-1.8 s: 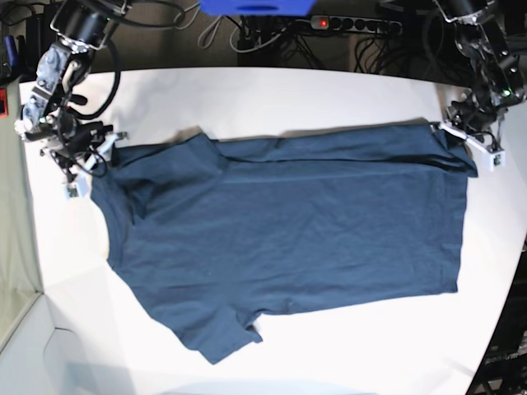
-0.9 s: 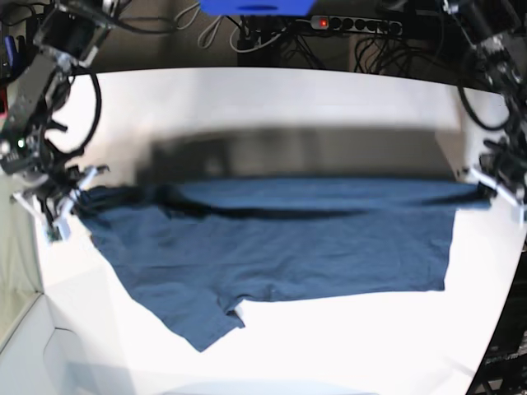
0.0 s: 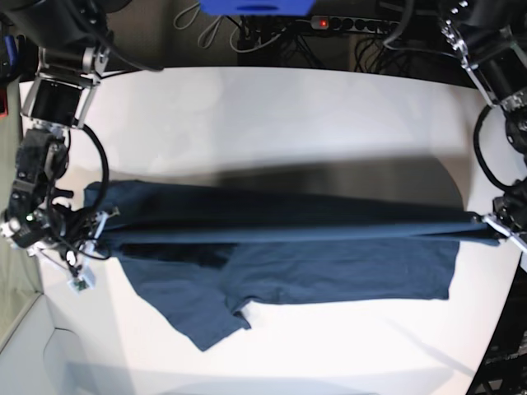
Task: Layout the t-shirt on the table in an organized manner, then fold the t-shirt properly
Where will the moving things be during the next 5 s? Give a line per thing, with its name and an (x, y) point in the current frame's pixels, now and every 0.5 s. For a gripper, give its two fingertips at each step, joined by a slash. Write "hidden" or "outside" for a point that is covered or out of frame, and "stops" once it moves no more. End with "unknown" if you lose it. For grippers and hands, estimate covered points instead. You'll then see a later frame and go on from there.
dark blue t-shirt: (265, 249) (268, 251) (276, 210) (280, 186) (280, 181) stops
robot's left gripper: (494, 233)/(493, 233) (498, 232)/(496, 232) (498, 160)/(497, 160) (477, 114)/(475, 115) (469, 112)/(468, 112) (480, 108)/(463, 109) (519, 112)/(501, 119) (524, 231)/(506, 241) (481, 263)/(460, 267) (478, 254)/(458, 259) (481, 252)/(464, 259)
robot's right gripper: (97, 241)/(96, 242) (92, 230)/(91, 231) (98, 151)/(97, 152) (111, 99)/(110, 99) (116, 94)/(112, 95) (123, 82)/(104, 92) (65, 113)/(44, 119) (112, 239)/(92, 246) (142, 264)/(123, 268) (150, 262)/(127, 262) (140, 255)/(139, 255)

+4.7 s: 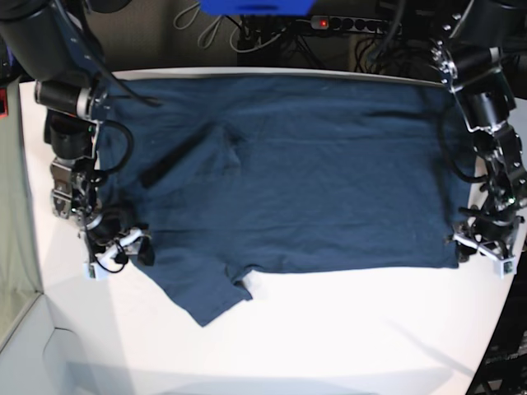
dark blue t-shirt: (280, 181) (279, 181) (279, 181) (278, 178) (278, 165) (278, 152) (277, 142) (275, 137) (274, 133) (271, 129) (270, 128)
robot's left gripper: (478, 255)/(458, 260) (471, 242)/(453, 248) (463, 241)/(452, 244) (453, 262)/(452, 262) (460, 247)/(459, 247) (479, 229)/(478, 230) (483, 190)/(482, 190) (478, 163)/(477, 163) (465, 147)/(464, 147) (465, 147)/(464, 147) (472, 147)/(455, 148)
robot's right gripper: (151, 261)/(129, 260) (140, 254)/(138, 254) (139, 254)/(137, 254) (137, 247)/(136, 247) (138, 240)/(136, 241) (110, 204)/(108, 205) (115, 176)/(113, 176) (117, 155)/(115, 156) (120, 139)/(119, 140) (130, 119)/(105, 127) (102, 154)/(74, 160)

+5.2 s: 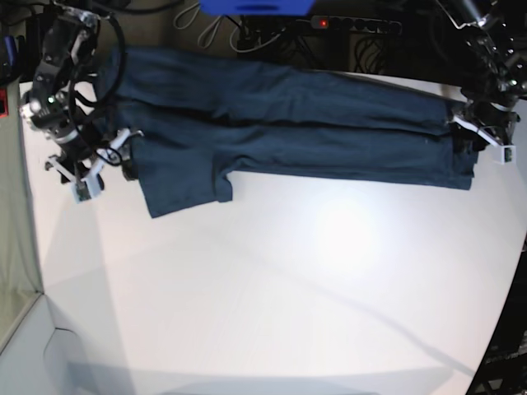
dark blue t-shirt: (270, 128) (271, 126) (272, 125) (276, 122) (278, 119) (279, 119) (286, 128) (287, 141) (286, 146) stops
robot's left gripper: (472, 147)/(455, 148) (472, 146)/(455, 147) (472, 146)/(455, 147) (472, 147)/(455, 148) (472, 150)/(455, 151) (472, 150)/(455, 151) (477, 150)/(448, 152) (481, 151)/(450, 152) (499, 152)/(471, 158) (490, 146)/(463, 152) (473, 156)/(457, 160)
robot's right gripper: (133, 178)/(105, 186) (164, 202)/(140, 206) (177, 199)/(176, 199) (155, 193)/(153, 194) (132, 137)/(130, 138) (131, 114)/(130, 115) (155, 126)/(132, 132) (158, 168)/(138, 172) stops

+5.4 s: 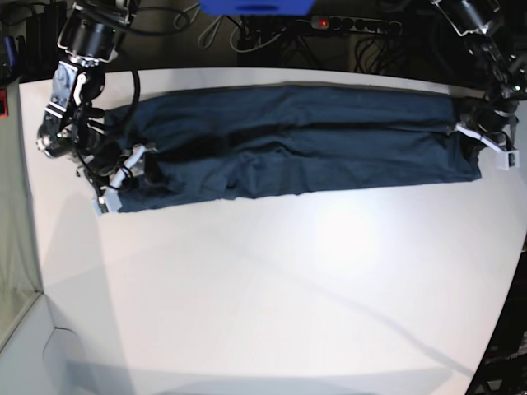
dark blue t-shirt: (285, 145) (274, 148) (249, 148) (245, 148) (242, 148) (239, 148) (236, 145) (236, 146) (243, 145) (251, 144) (279, 147)
robot's left gripper: (463, 157)/(460, 157) (421, 189)/(417, 189) (334, 169)/(331, 168) (279, 159)/(276, 158) (273, 178)/(264, 173) (311, 204)/(297, 199) (349, 182)/(321, 174) (347, 182)/(320, 173) (347, 182)/(320, 173) (373, 189)/(344, 183) (406, 189)/(377, 185)
robot's right gripper: (156, 171)/(135, 176) (156, 172)/(136, 176) (157, 172)/(136, 176) (156, 172)/(136, 176) (157, 172)/(136, 176) (156, 172)/(136, 177) (147, 168)/(123, 174) (129, 163)/(104, 165) (143, 160)/(135, 161) (145, 165)/(141, 165) (142, 192)/(138, 193)

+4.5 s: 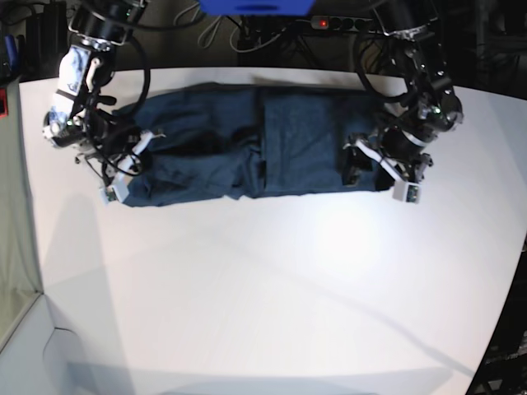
dark blue t-shirt: (251, 144) (279, 147) (306, 150) (324, 151) (327, 149) (329, 149) (324, 153) (320, 157) (322, 156) stops
robot's left gripper: (373, 189)/(344, 183) (406, 189)/(377, 185) (420, 165)/(392, 161) (416, 167)/(388, 163) (428, 175)/(399, 171) (449, 137)/(429, 134) (383, 169)/(383, 169) (384, 178)/(384, 178) (384, 178)/(384, 178) (424, 163)/(423, 163) (433, 185)/(422, 184)
robot's right gripper: (145, 165)/(141, 165) (142, 192)/(138, 193) (257, 205)/(253, 209) (337, 146)/(334, 151) (361, 135)/(359, 140) (358, 155)/(356, 160) (370, 160)/(368, 165) (370, 170)/(368, 175) (372, 160)/(367, 171) (379, 162)/(364, 205) (312, 163)/(291, 196)

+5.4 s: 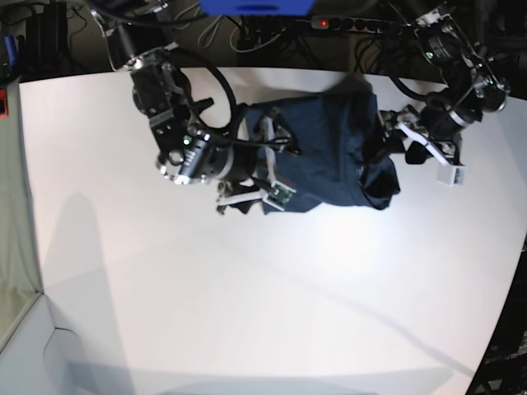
dark blue t-shirt: (319, 152) (318, 152) (297, 153) (281, 166) (236, 163) (210, 163) (213, 179) (217, 180) stops
robot's left gripper: (407, 162)/(369, 160) (372, 157)/(338, 157) (334, 163)/(318, 164) (311, 193)/(307, 190) (222, 197)/(222, 191) (196, 190)/(197, 184) (211, 207)/(211, 200) (219, 261)/(215, 218) (277, 263)/(267, 239) (446, 222)/(446, 222) (460, 167)/(459, 167)
robot's right gripper: (295, 157)/(275, 189) (292, 155)/(272, 188) (287, 152)/(266, 182) (177, 211)/(147, 229) (77, 155)/(45, 160) (69, 137)/(38, 139) (70, 137)/(39, 139) (73, 140)/(41, 142) (101, 165)/(68, 170) (172, 201)/(164, 203) (228, 155)/(227, 155)

